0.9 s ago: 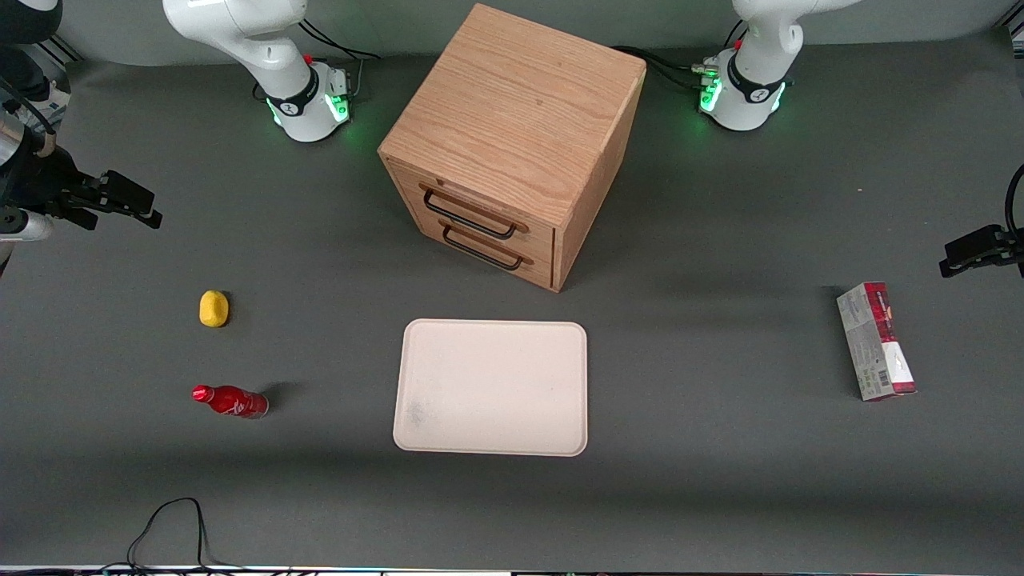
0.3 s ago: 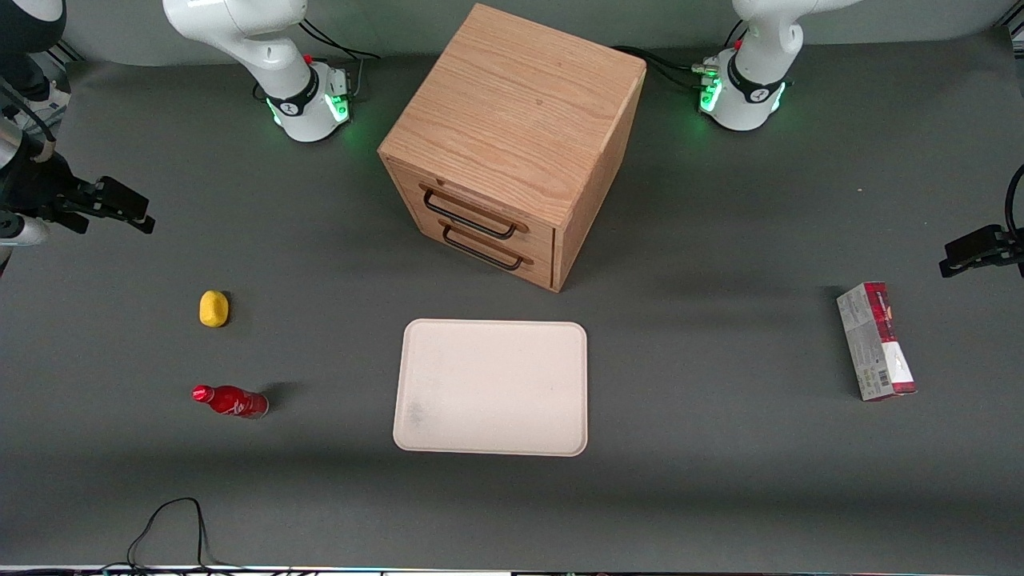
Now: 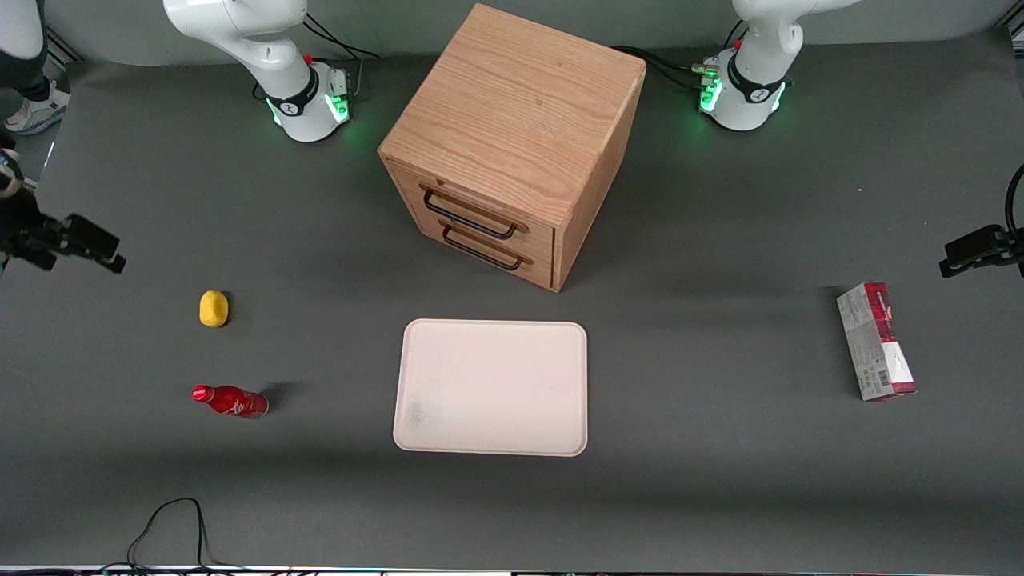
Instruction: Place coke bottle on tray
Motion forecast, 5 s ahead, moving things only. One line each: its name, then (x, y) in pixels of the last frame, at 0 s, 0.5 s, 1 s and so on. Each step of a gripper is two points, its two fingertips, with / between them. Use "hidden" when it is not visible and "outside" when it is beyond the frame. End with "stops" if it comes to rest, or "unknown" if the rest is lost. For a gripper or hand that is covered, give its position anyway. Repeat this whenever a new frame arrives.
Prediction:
red coke bottle: (234, 402) (234, 402) (234, 402) (234, 402) (234, 402) (232, 404) (197, 388) (246, 385) (349, 394) (409, 406) (415, 409)
gripper: (58, 265)/(122, 268) (121, 374)/(178, 377) (168, 397)/(219, 398) (184, 395)/(232, 394) (198, 397)/(228, 396) (207, 399)/(223, 399) (166, 388)/(184, 387) (176, 350)/(199, 351) (330, 362)/(350, 363) (390, 401)/(407, 401) (389, 401)/(415, 402)

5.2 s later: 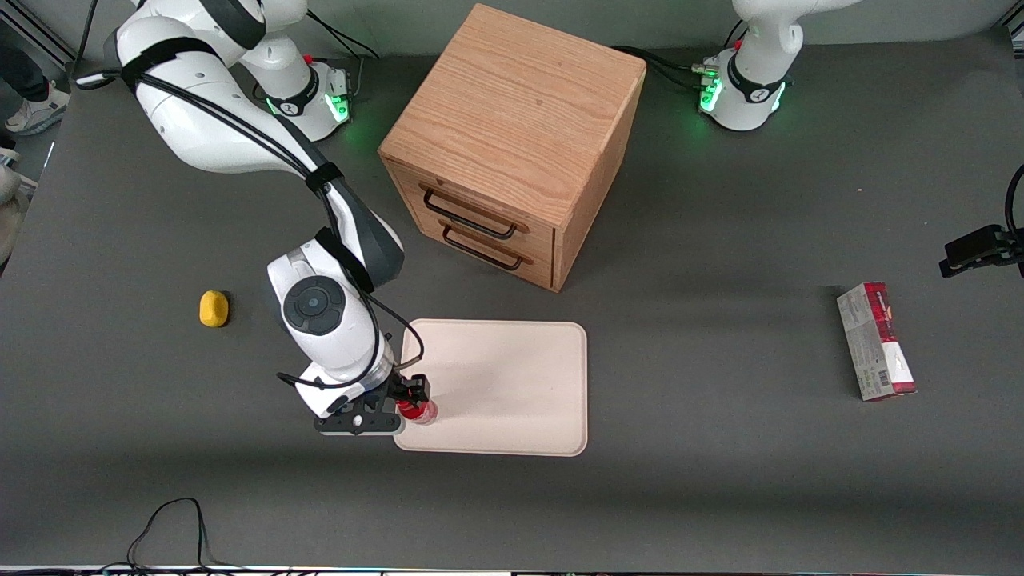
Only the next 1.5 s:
gripper: (376, 404)/(416, 404) (342, 409)/(394, 407) (251, 349)/(308, 350) (111, 260)/(170, 260)

